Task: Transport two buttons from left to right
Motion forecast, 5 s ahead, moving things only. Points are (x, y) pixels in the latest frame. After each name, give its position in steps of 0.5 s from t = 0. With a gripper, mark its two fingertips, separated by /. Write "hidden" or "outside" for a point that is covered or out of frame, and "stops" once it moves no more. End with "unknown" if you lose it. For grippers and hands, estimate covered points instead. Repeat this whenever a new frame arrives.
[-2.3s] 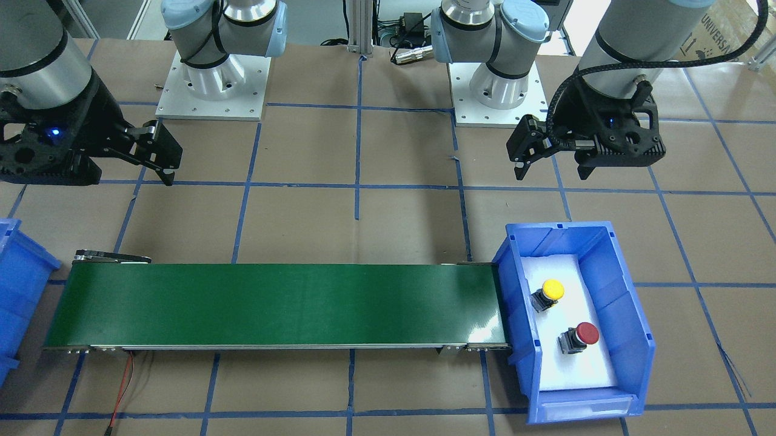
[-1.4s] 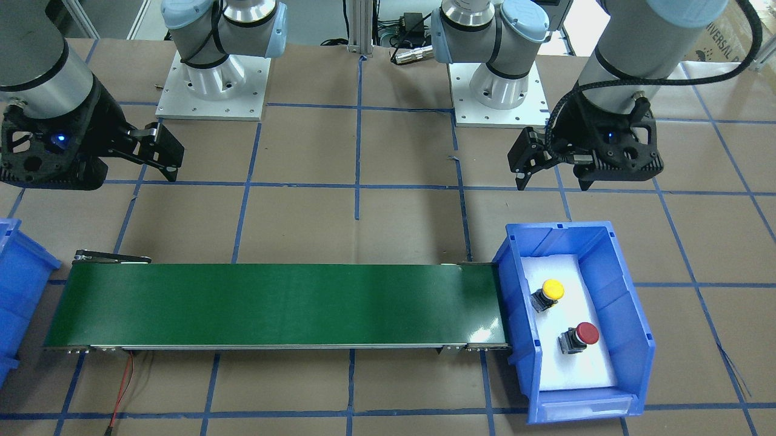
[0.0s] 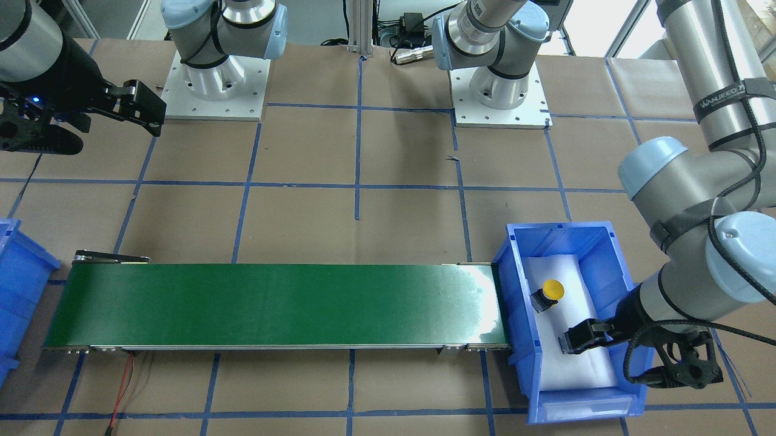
red push button: (580, 338) (580, 338) (580, 338) (580, 338) (571, 327) (563, 317) (545, 308) (501, 306) (456, 304) (433, 302) (428, 302)
robot's left gripper: (624, 353)/(571, 358) (610, 340)/(563, 347) (599, 340)/(557, 348) (582, 342)/(564, 346) (602, 335)/(583, 339) (589, 319)/(567, 321) (524, 308)/(501, 302) (468, 302)/(450, 288) (442, 316)/(434, 297) (434, 316)/(427, 297) (439, 327)/(422, 286)
robot's right gripper: (157, 131)/(92, 127) (145, 132)/(78, 127) (134, 132)/(68, 125) (136, 131)/(70, 124) (140, 128)/(74, 121) (140, 123)/(75, 116) stops

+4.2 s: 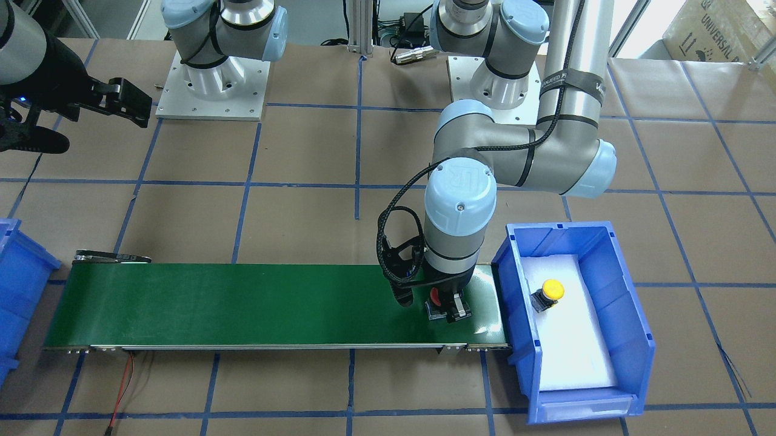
red push button: (436, 303) (431, 302) (425, 302) (416, 302) (408, 302) (400, 302) (392, 302) (384, 302) (375, 302) (366, 302) (357, 302)
yellow push button: (548, 294) (548, 294) (548, 294) (548, 294) (548, 294) (548, 294) (548, 294) (548, 294) (549, 294) (559, 295) (570, 296)
robot's left gripper: (438, 317)/(430, 298) (434, 319)/(426, 298) (450, 327)/(429, 280) (538, 319)/(493, 281) (617, 302)/(559, 284) (606, 281)/(555, 288) (588, 289)/(547, 307) (573, 284)/(536, 304) (563, 291)/(532, 309) (555, 300)/(541, 309) (572, 301)/(557, 308)
robot's right gripper: (144, 121)/(79, 115) (142, 121)/(77, 114) (142, 122)/(78, 115) (141, 123)/(77, 117) (140, 124)/(77, 117) (143, 122)/(79, 116) (144, 122)/(80, 115) (132, 122)/(69, 114) (132, 118)/(69, 109) (140, 101)/(79, 92) (148, 99)/(88, 89)

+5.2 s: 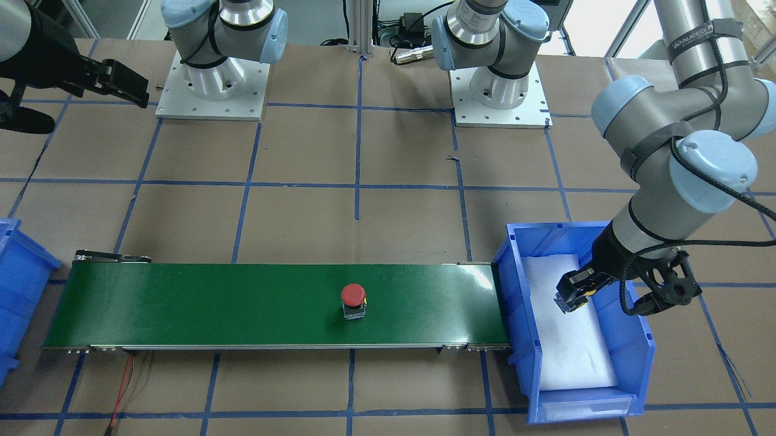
red push button: (354, 302) (345, 302) (336, 302) (328, 302) (320, 302) (312, 302) (304, 302) (296, 302) (288, 302) (279, 302) (272, 302)
yellow push button: (574, 297) (544, 292) (514, 289) (483, 297) (451, 305) (438, 306) (435, 302) (432, 299) (426, 298) (418, 297) (411, 297)
robot's left gripper: (580, 300)/(564, 307) (569, 301)/(549, 304) (524, 298)/(501, 293) (453, 297)/(436, 283) (433, 319)/(427, 300) (431, 326)/(428, 307) (430, 319)/(427, 299) (428, 315)/(424, 292) (431, 326)/(421, 277) (481, 290)/(452, 244) (561, 197)/(507, 165)
robot's right gripper: (145, 101)/(85, 91) (134, 103)/(75, 91) (130, 104)/(70, 92) (161, 112)/(98, 104) (182, 156)/(120, 151) (184, 160)/(122, 155) (183, 161)/(121, 156) (173, 176)/(107, 189) (169, 233)/(110, 264) (161, 257)/(124, 307) (161, 263)/(141, 315)

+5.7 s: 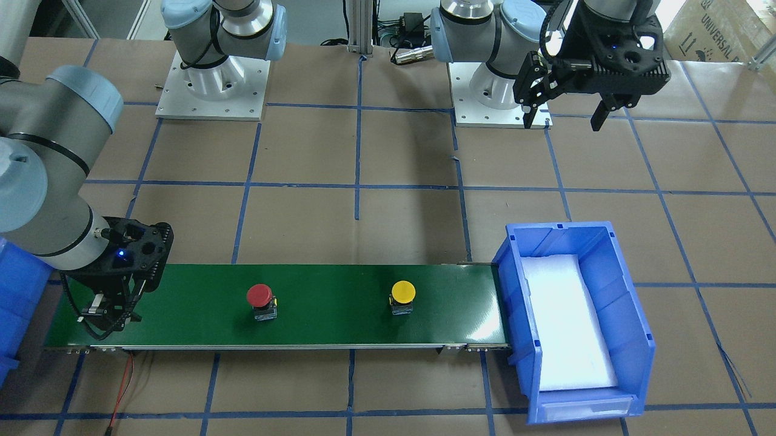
red push button: (262, 302) (250, 302) (240, 302) (232, 302) (223, 302) (215, 302) (207, 302) (198, 302) (190, 302) (181, 302) (173, 302)
yellow push button: (403, 297) (390, 297) (382, 297) (373, 297) (365, 297) (356, 297) (349, 297) (341, 297) (332, 297) (324, 297) (317, 297)
robot's left gripper: (584, 140)/(522, 139) (585, 159)/(524, 159) (585, 155)/(525, 156) (583, 153)/(525, 157) (583, 147)/(525, 152) stops
robot's right gripper: (151, 262)/(134, 314) (161, 256)/(145, 305) (161, 259)/(145, 307) (165, 258)/(150, 306) (166, 259)/(151, 307) (165, 261)/(150, 309) (166, 262)/(151, 310) (167, 262)/(152, 310) (166, 264)/(151, 311) (164, 270)/(149, 318) (162, 272)/(153, 320)

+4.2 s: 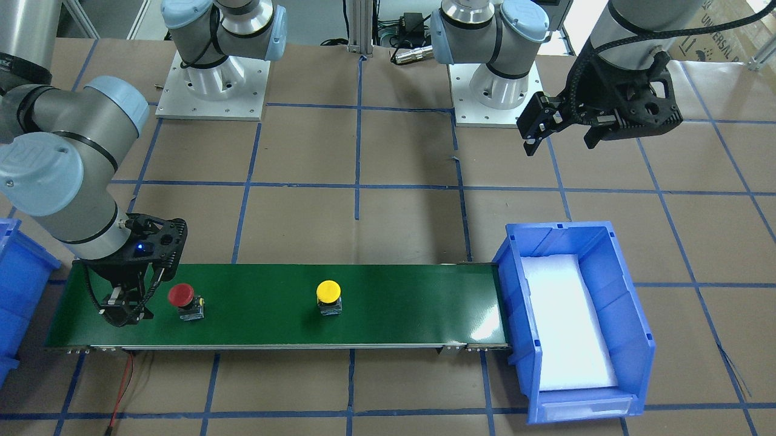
red push button: (186, 302) (178, 302) (169, 302) (153, 301) (115, 301) (76, 301) (48, 300) hidden hidden hidden hidden
yellow push button: (329, 297) (321, 297) (313, 297) (306, 297) (298, 297) (291, 297) (283, 297) (275, 297) (268, 297) (260, 297) (252, 297)
robot's right gripper: (165, 267)/(150, 314) (163, 271)/(152, 320) (163, 272)/(153, 320) (164, 274)/(155, 320) (162, 286)/(158, 309) (141, 293)/(137, 312) (29, 288)/(16, 308) outside outside outside outside

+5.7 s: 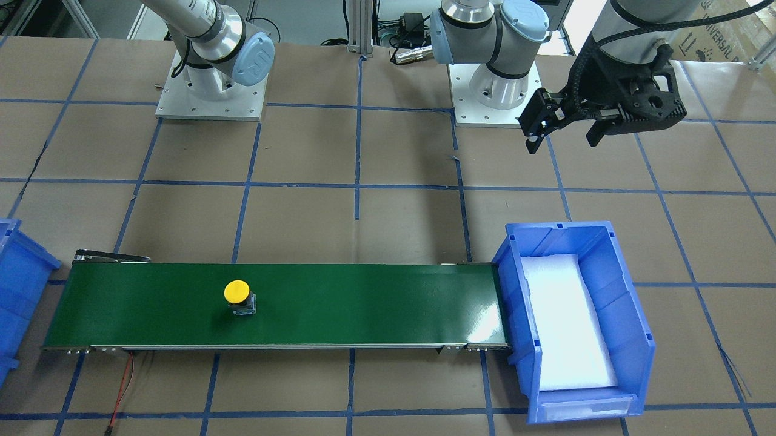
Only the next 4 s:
yellow push button: (240, 297) (233, 297) (225, 297) (218, 297) (210, 297) (203, 297) (195, 297) (188, 297) (179, 297)
robot's right gripper: outside outside (89, 284)/(74, 342) (138, 281)/(129, 335) (154, 280)/(144, 330) (160, 278)/(146, 326) stops

